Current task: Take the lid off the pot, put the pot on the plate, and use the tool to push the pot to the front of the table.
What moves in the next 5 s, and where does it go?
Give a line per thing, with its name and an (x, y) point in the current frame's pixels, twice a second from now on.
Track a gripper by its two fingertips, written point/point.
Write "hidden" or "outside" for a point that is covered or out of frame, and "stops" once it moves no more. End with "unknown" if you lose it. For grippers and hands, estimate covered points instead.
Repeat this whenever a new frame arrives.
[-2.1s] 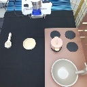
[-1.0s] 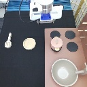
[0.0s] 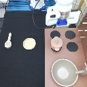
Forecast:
pink pot lid: (57, 42) (57, 42) (57, 42) (57, 42) (57, 42) (57, 43) (57, 43) (58, 41) (59, 34) (59, 30) (57, 29)
gripper: (54, 28)/(66, 27) (54, 36)/(64, 35) (54, 39)/(64, 38) (54, 40)/(64, 39) (54, 41)/(63, 40) (55, 41)/(61, 41) (57, 41)/(58, 41) (58, 40)/(59, 40) (59, 32)/(60, 32) (58, 28)/(59, 27) (57, 27)/(58, 27)

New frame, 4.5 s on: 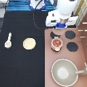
pink pot lid: (59, 30) (57, 29) (56, 30) (55, 31) (55, 32) (54, 33) (54, 33) (54, 33) hidden hidden hidden
gripper: (58, 28)/(59, 27) (57, 27)/(58, 27) (55, 28)/(56, 28) (55, 30)/(55, 30) (55, 30)/(55, 30) (54, 28)/(59, 28) (51, 28)/(61, 27) (50, 32)/(60, 32) (49, 40)/(59, 40) (48, 43)/(57, 43) (48, 42)/(57, 42)

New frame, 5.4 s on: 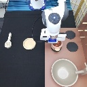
pink pot with food: (57, 44) (57, 43) (56, 43) (51, 42) (43, 40) (36, 39) (29, 39) (26, 41) (26, 43) (29, 44) (29, 42)
gripper: (48, 42)/(56, 42) (51, 42)/(54, 42) (51, 42)/(53, 42) (44, 39)/(46, 39) (37, 38)/(39, 38) (31, 37)/(32, 37) (21, 37)/(23, 37) (17, 39)/(18, 39) (22, 42)/(23, 42) (23, 43)/(24, 43) (23, 42)/(24, 42)

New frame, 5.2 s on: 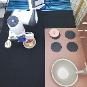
cream slotted spatula: (9, 41) (9, 41) (9, 41) (9, 41) (9, 41) (9, 41) (9, 41) (9, 41) (9, 41) (8, 40) (8, 39)
gripper: (23, 40)/(25, 40) (23, 40)/(25, 40) (19, 41)/(26, 41) (13, 35)/(23, 35) (5, 32)/(15, 32) outside/(8, 31) (1, 36)/(9, 37) (5, 40)/(13, 40) (6, 39)/(13, 39) (8, 38)/(10, 38) (7, 37)/(9, 37)

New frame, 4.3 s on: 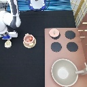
pink pot with food: (29, 40) (29, 40) (29, 40) (29, 40) (29, 40) (29, 40) (29, 40) (29, 40) (29, 41) (28, 47) (27, 50)
round beige plate: (30, 42) (30, 42) (30, 42) (30, 42) (30, 42) (30, 42) (30, 42) (30, 42) (30, 43) (29, 49) (28, 52)
cream slotted spatula: (9, 41) (8, 39) (7, 38) (9, 29) (15, 24) (24, 24) (30, 23) (30, 24) (30, 29) (29, 35) (28, 38)
gripper: (7, 38)/(11, 38) (8, 38)/(10, 38) (7, 34)/(9, 34) (9, 26)/(11, 26) (15, 20)/(17, 20) (24, 20)/(26, 20) (30, 20)/(32, 20) (30, 20)/(32, 20) (30, 27)/(31, 27) (29, 33)/(31, 33) (27, 37)/(29, 37)

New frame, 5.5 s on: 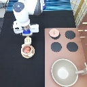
pink pot with food: (27, 50) (27, 50) (27, 50) (27, 51) (26, 57) (25, 63) (24, 68) (23, 73) (23, 78) stops
round beige plate: (28, 52) (28, 52) (28, 52) (28, 52) (27, 58) (26, 64) (25, 68) (25, 73) (24, 77) stops
cream slotted spatula: (28, 38) (29, 33) (28, 34) (28, 40) (27, 45) (27, 49) (25, 54) (24, 58) (24, 62) (23, 59) (20, 60)
gripper: (27, 35)/(29, 35) (28, 29)/(30, 29) (28, 31)/(30, 31) (28, 37)/(30, 37) (27, 42)/(29, 42) (26, 46)/(28, 46) (25, 50)/(27, 50) (24, 54)/(26, 54) (23, 57)/(26, 57) (23, 54)/(25, 54) (20, 54)/(22, 54)

